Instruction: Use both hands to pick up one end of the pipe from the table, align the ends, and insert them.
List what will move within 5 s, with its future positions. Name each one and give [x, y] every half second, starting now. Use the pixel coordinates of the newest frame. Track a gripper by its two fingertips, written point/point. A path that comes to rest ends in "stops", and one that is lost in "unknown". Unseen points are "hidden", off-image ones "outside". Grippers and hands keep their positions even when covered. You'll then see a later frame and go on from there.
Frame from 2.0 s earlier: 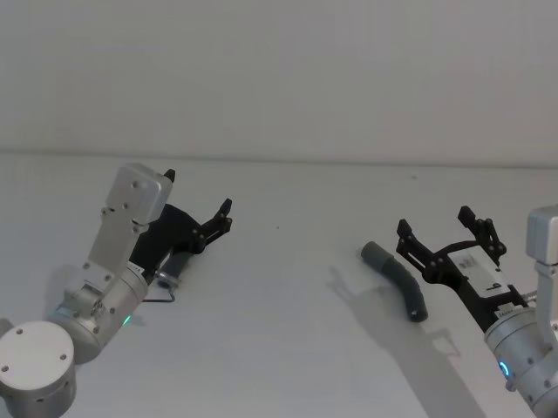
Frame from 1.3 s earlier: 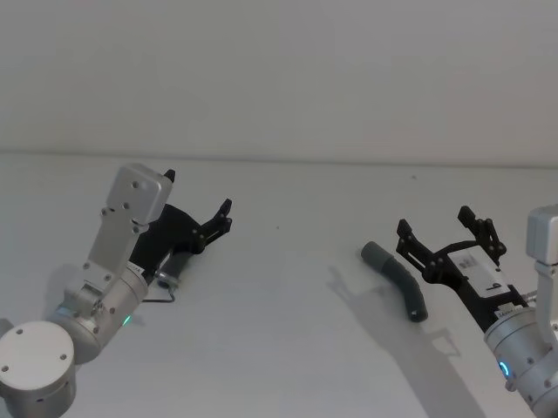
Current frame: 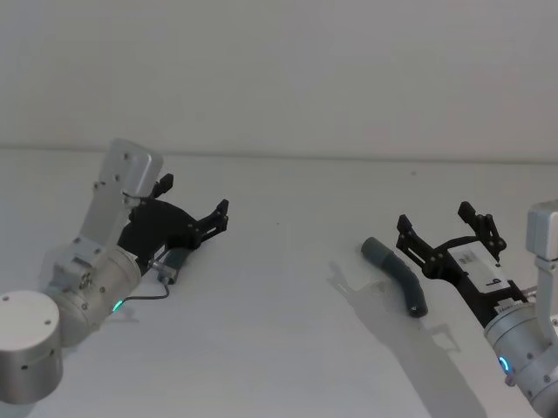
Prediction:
robot's left gripper: [170, 179]/[223, 206] [158, 193]/[211, 215] [156, 215]/[206, 235] [149, 227]/[199, 244] [143, 225]/[192, 241] [146, 228]/[194, 243] [154, 233]/[201, 248] [158, 234]/[205, 250] [165, 237]/[200, 248] [174, 240]/[191, 245] [174, 240]/[191, 245]

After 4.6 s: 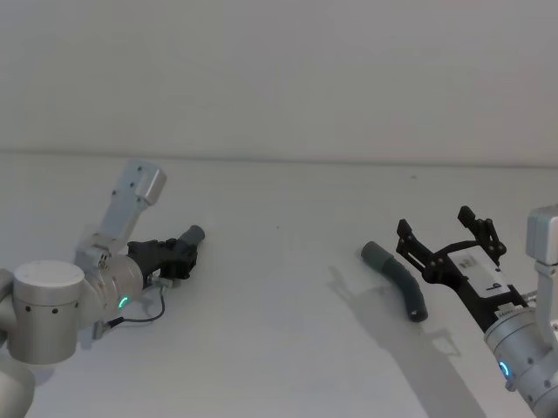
robot's right gripper: [405, 227]/[463, 214] [400, 236]/[456, 218] [395, 254]/[444, 228] [394, 262]/[440, 235] [382, 275]/[424, 246] [373, 281]/[414, 253] [369, 284]/[408, 256] [367, 283]/[407, 257] [368, 286]/[407, 261] [371, 285]/[405, 263] [380, 279]/[397, 269]

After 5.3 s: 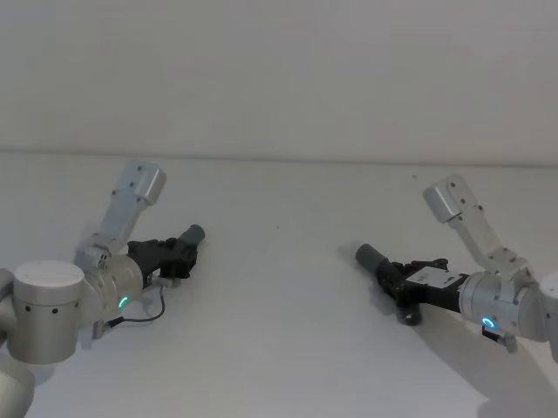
gray pipe with white connector: [183, 252] [186, 247] [194, 230] [197, 233] [204, 233] [213, 229] [216, 230] [221, 233] [229, 238] [237, 243] [246, 249]
gray corrugated pipe: [392, 280] [395, 272] [404, 253] [408, 248] [412, 258] [415, 261] [416, 261] [409, 260] [400, 259] [391, 258] [383, 257]
robot's left gripper: [174, 240]/[191, 245] [175, 239]/[191, 245] [190, 216]/[206, 223] [191, 218]/[207, 225] [202, 219]/[216, 230] [214, 215]/[226, 229] [215, 216]/[226, 233] [220, 219]/[230, 237] [232, 224]/[241, 243] [240, 229]/[248, 248] [247, 231]/[255, 250]
robot's right gripper: [383, 278]/[394, 271] [384, 273]/[395, 266] [393, 249]/[403, 241] [396, 242]/[406, 230] [400, 257]/[406, 241] [404, 266]/[409, 250] [406, 266]/[410, 249] [400, 266]/[403, 249] [387, 263]/[391, 245] [379, 261]/[382, 243] [372, 260]/[375, 242]

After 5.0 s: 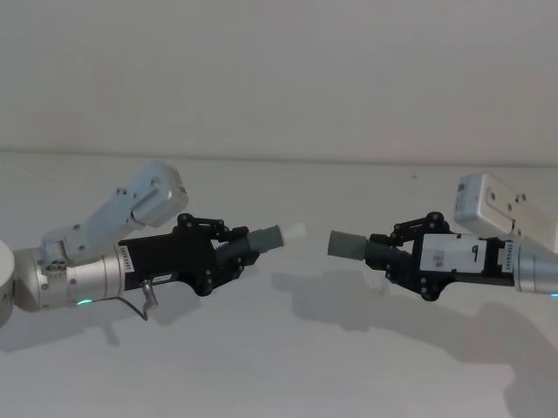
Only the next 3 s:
gray pipe with white connector: [246, 249] [250, 249] [253, 248] [255, 248] [257, 249] [260, 251] [263, 253]
gray corrugated pipe: [383, 257] [378, 255] [374, 254] [371, 252] [369, 250] stops
robot's left gripper: [247, 231]/[255, 250] [252, 231]/[260, 250] [253, 230]/[261, 249] [255, 231]/[263, 250] [257, 232]/[265, 251] [260, 235]/[268, 254] [264, 238]/[271, 258]
robot's right gripper: [372, 260]/[375, 242] [366, 258]/[369, 241] [362, 257]/[365, 240] [360, 256]/[363, 239] [359, 253]/[363, 236] stops

